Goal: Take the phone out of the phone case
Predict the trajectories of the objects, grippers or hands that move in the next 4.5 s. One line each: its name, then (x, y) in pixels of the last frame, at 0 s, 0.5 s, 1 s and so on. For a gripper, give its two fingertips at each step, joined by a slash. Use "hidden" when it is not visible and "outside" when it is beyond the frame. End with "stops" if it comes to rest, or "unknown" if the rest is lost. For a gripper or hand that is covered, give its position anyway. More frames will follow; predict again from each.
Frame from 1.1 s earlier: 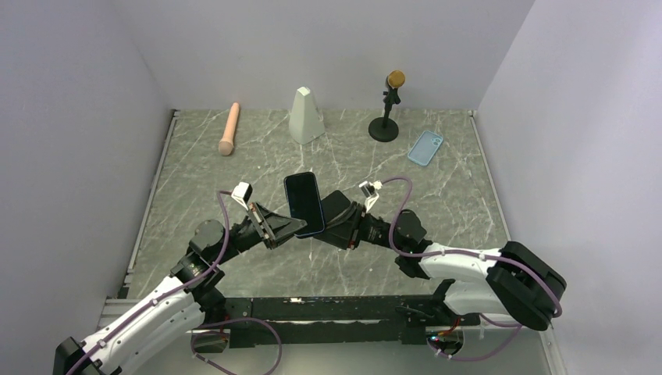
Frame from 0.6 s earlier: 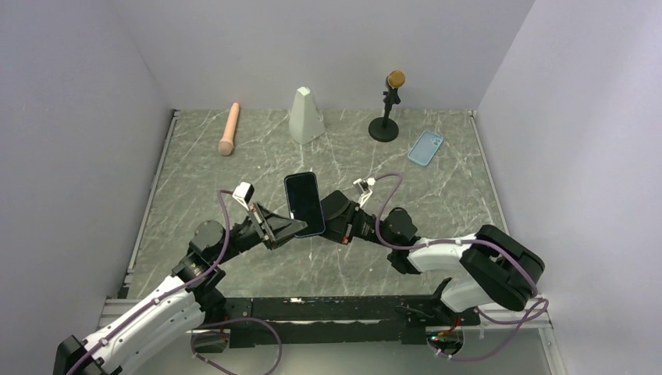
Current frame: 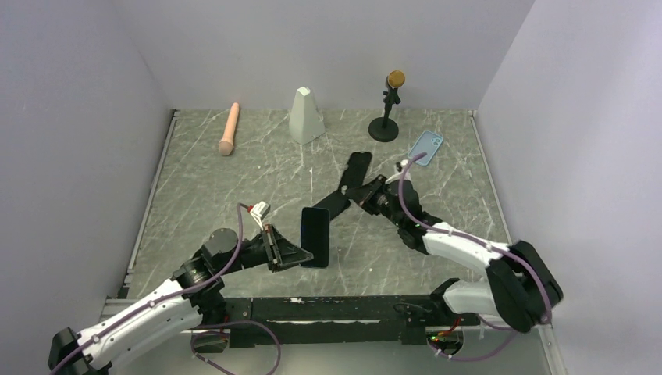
blue-edged phone with black screen: (316, 237) (303, 221) (305, 232) (313, 244) (332, 249) (348, 242) stops
black phone case: (355, 174) (446, 174) (449, 176) (444, 168) stops
robot's left gripper: (312, 255)/(312, 255) (300, 241)/(301, 240) (301, 255)/(302, 255) (307, 258)/(308, 257) (323, 263)/(324, 264) (334, 249)/(336, 249) (334, 244)/(337, 246) (313, 224)/(331, 234) (232, 190)/(262, 193) (182, 201)/(211, 200)
robot's right gripper: (349, 191)/(351, 192) (435, 184)/(437, 186) (440, 182)/(441, 184) (431, 166)/(440, 186) (439, 173)/(455, 190) (439, 173)/(457, 188) (437, 172)/(453, 187) (438, 172)/(454, 188) (428, 178)/(450, 194) (417, 176)/(446, 182)

